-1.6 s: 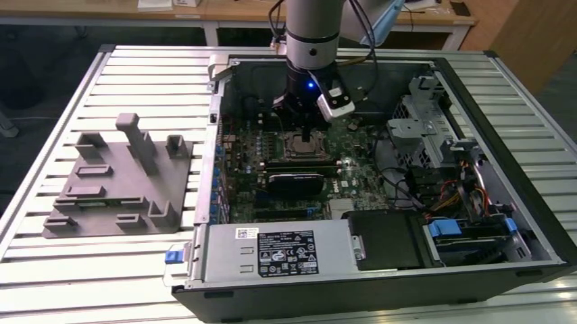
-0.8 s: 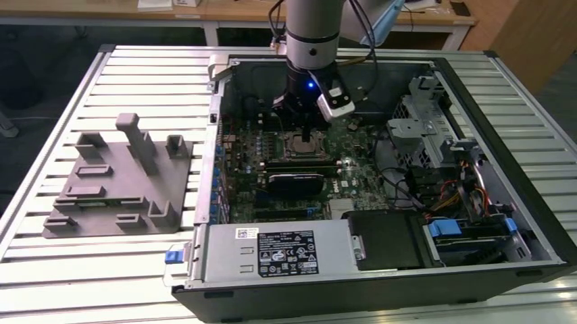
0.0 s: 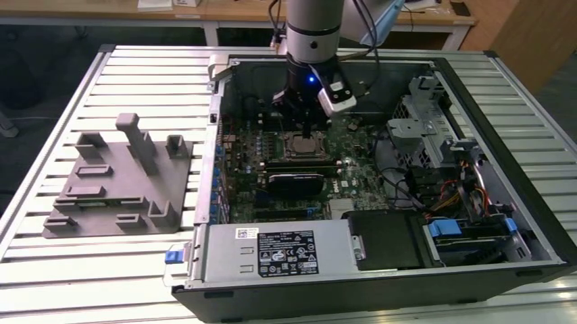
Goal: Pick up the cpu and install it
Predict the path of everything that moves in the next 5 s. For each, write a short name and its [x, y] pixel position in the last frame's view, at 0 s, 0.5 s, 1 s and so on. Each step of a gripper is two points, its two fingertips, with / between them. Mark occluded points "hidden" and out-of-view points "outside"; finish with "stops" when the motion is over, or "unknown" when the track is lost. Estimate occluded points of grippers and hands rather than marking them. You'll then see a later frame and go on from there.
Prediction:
gripper: [307, 140]/[306, 140] [307, 138]/[307, 138] [307, 135]/[307, 135] [308, 133]/[307, 133] [308, 133]/[307, 133] [307, 133]/[306, 133] [302, 133]/[302, 133] [296, 134]/[296, 134] [289, 134]/[288, 134] [282, 134]/[282, 134] [277, 133]/[276, 133]

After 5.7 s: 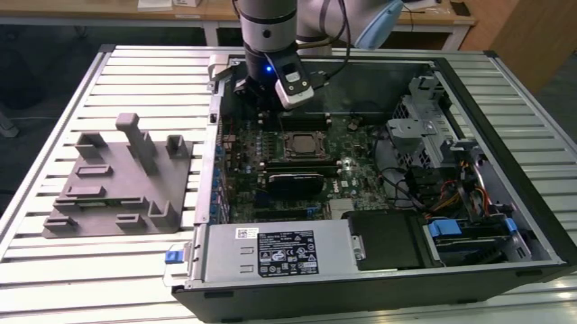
gripper: [276, 129]/[275, 129] [276, 128]/[275, 128] [275, 127]/[275, 127] [275, 125]/[274, 125] [274, 124]/[274, 124] [274, 123]/[274, 123] [274, 120]/[273, 120] [273, 119]/[273, 119] [275, 119]/[275, 119] [280, 119]/[279, 119] [286, 119]/[285, 119]

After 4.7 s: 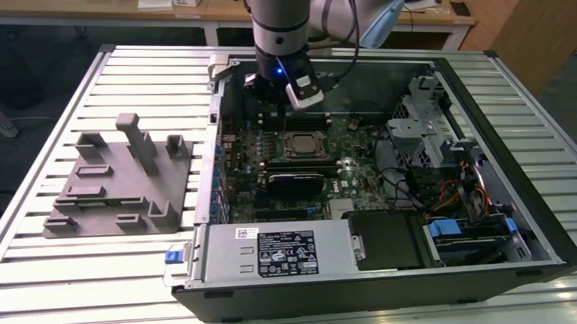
thin metal CPU socket lever: [285, 122] [289, 123] [294, 124] [298, 125] stops
gripper: [282, 119]/[282, 119] [288, 119]/[288, 119] [293, 119]/[293, 119] [296, 119]/[296, 119] [296, 119]/[296, 119] [297, 119]/[297, 119] [299, 119]/[299, 119] [301, 120]/[301, 120] [303, 120]/[302, 120] [304, 121]/[304, 121] [307, 122]/[307, 122]

